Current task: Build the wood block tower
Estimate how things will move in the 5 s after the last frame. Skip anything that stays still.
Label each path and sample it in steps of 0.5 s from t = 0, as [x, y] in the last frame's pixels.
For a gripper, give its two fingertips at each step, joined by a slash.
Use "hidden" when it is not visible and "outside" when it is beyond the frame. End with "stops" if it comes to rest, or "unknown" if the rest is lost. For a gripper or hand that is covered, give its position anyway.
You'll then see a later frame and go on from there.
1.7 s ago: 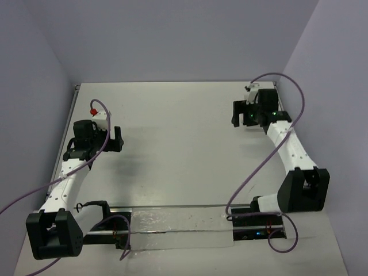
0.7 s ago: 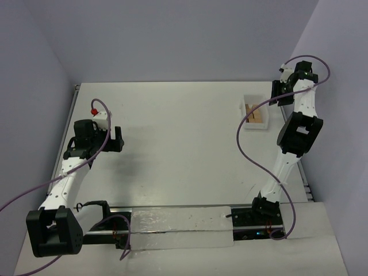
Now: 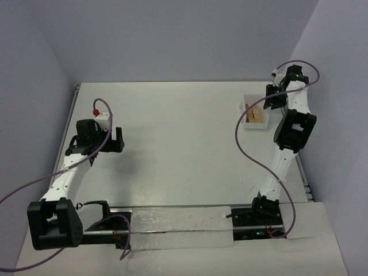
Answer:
white plastic bin: [254, 112] [246, 112] [239, 112] hidden hidden hidden [183, 129] [182, 129] [181, 128] [201, 115] [234, 113]
plain wooden cube: [255, 108] [246, 106] [239, 104] hidden hidden hidden hidden hidden [133, 155] [125, 156] [125, 156]
plain wooden cube: [256, 112] [248, 110] [240, 109] hidden hidden hidden hidden hidden [153, 146] stops
wooden cube with window cutout: [250, 112] [241, 112] [233, 113] hidden hidden hidden hidden hidden hidden [174, 153] [174, 153]
long wooden roof block: [247, 109] [237, 109] [229, 110] hidden hidden hidden [189, 136] [186, 143] stops
plain wooden cube: [250, 116] [242, 117] [235, 117] hidden hidden hidden hidden hidden [162, 161] stops
plain wooden cube: [252, 120] [244, 121] [236, 122] hidden hidden hidden hidden hidden hidden [177, 162] [177, 162]
wooden cube with door cutout: [258, 120] [249, 121] [241, 121] hidden hidden hidden hidden [185, 153] hidden [190, 167] [190, 167]
plain wooden cube: [257, 115] [249, 114] [243, 114] hidden hidden hidden hidden hidden [163, 177] [159, 181] [159, 181]
plain wooden cube: [258, 119] [251, 119] [246, 119] hidden hidden hidden hidden hidden hidden [192, 183] [192, 183]
robot's left gripper: [106, 142]/[124, 144] [106, 143]/[124, 145] [104, 142]/[122, 144] [95, 141]/[114, 140] [86, 142]/[106, 139] [83, 143]/[103, 139] [83, 143]/[103, 138] [82, 143]/[102, 138] [82, 142]/[102, 138] [84, 142]/[103, 138] [88, 138]/[107, 135]
robot's right gripper: [264, 109]/[271, 109] [265, 110]/[265, 110] [236, 104]/[237, 103] [212, 118]/[213, 117] [194, 125]/[194, 124] [181, 131]/[181, 130] [179, 127]/[178, 126] [178, 125]/[178, 124] [177, 125]/[177, 124] [198, 113]/[198, 112] [242, 103]/[244, 102]

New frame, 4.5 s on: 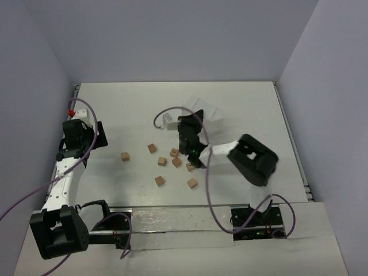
white plastic bin: [202, 114] [236, 113] [262, 113] [266, 114] stops
robot's left gripper: [84, 142]/[104, 138] [88, 138]/[108, 135] [91, 136]/[110, 136] [91, 137]/[111, 136] [92, 137]/[111, 137] [101, 132]/[119, 136] [112, 145]/[126, 154] [114, 152]/[126, 160] [116, 152]/[126, 160] [122, 150]/[128, 161] [125, 152]/[128, 160]
robot's right gripper: [202, 110]/[202, 109] [244, 105]/[246, 104] [274, 104]/[276, 104] [273, 110]/[274, 110] [268, 111]/[281, 110] [243, 93]/[262, 86] [205, 156]/[217, 146] [194, 164]/[203, 153] [192, 168]/[200, 156] [191, 170]/[198, 158] [190, 172]/[198, 162]

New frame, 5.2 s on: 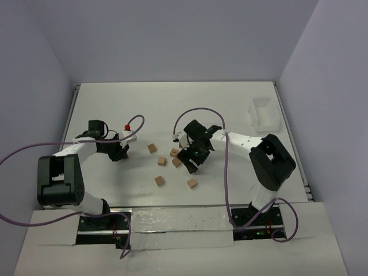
plain wooden cube: [125, 156] [138, 131] [152, 132] [165, 139] [167, 144] stops
robot's left gripper: [125, 152]/[127, 157] [132, 129]/[134, 134] [160, 130]/[161, 134] [167, 137]/[168, 141] [169, 141]/[169, 146] [169, 139]/[169, 148] [152, 112]/[155, 123] [143, 140]/[149, 148] [146, 146]/[151, 155] [150, 147]/[152, 151] [153, 142]/[154, 147]
robot's right gripper: [190, 172]/[198, 162] [193, 161]/[204, 151] [202, 150]/[214, 142] [204, 148]/[215, 141] [208, 145]/[220, 139] stops

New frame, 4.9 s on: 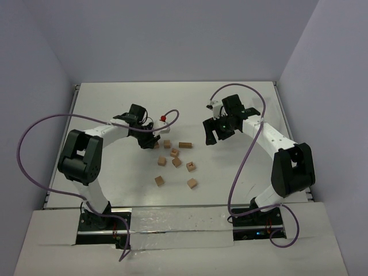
robot's left gripper: [153, 143]/[154, 147] [155, 141]/[155, 145] [157, 142]/[157, 147] [158, 142]/[158, 147] [159, 142]/[159, 148] [159, 139]/[159, 152] [153, 125]/[154, 142] [118, 117]/[133, 130] [114, 122]/[128, 130] stops
robot's right gripper: [207, 143]/[219, 138] [207, 143]/[219, 137] [207, 144]/[218, 137] [207, 144]/[218, 138] [207, 144]/[218, 138] [207, 144]/[218, 138] [207, 144]/[219, 138] [190, 150]/[196, 143] [175, 151]/[178, 145] [173, 155]/[177, 148] [173, 155]/[177, 146]

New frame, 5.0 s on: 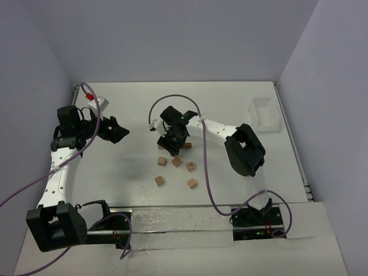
wooden cube with window cutout: [174, 153] [174, 153] [175, 152] [176, 141] [168, 139] stops
robot's right gripper: [173, 155]/[177, 146] [174, 156]/[177, 149] [176, 154]/[178, 149] [177, 143]/[176, 137] [170, 141]/[169, 135] stops

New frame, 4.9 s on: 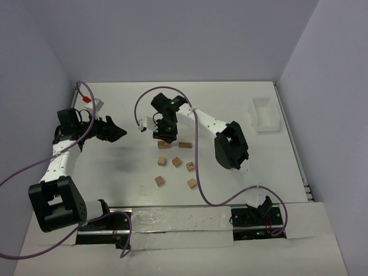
robot's left gripper: [115, 127]/[126, 131] [115, 127]/[126, 131] [115, 127]/[126, 131] [115, 127]/[126, 131] [115, 127]/[126, 131] [115, 127]/[126, 131] [115, 127]/[126, 131] [112, 129]/[125, 138] [142, 163]/[146, 180] [150, 175]/[154, 190] [153, 173]/[158, 186]
robot's right gripper: [169, 143]/[168, 137] [168, 144]/[168, 138] [168, 143]/[168, 138] [169, 143]/[168, 138] [169, 144]/[168, 138] [168, 144]/[168, 137] [169, 149]/[168, 132] [165, 135]/[166, 116] [199, 128]/[210, 116] [203, 132]/[214, 120] [203, 132]/[213, 121]

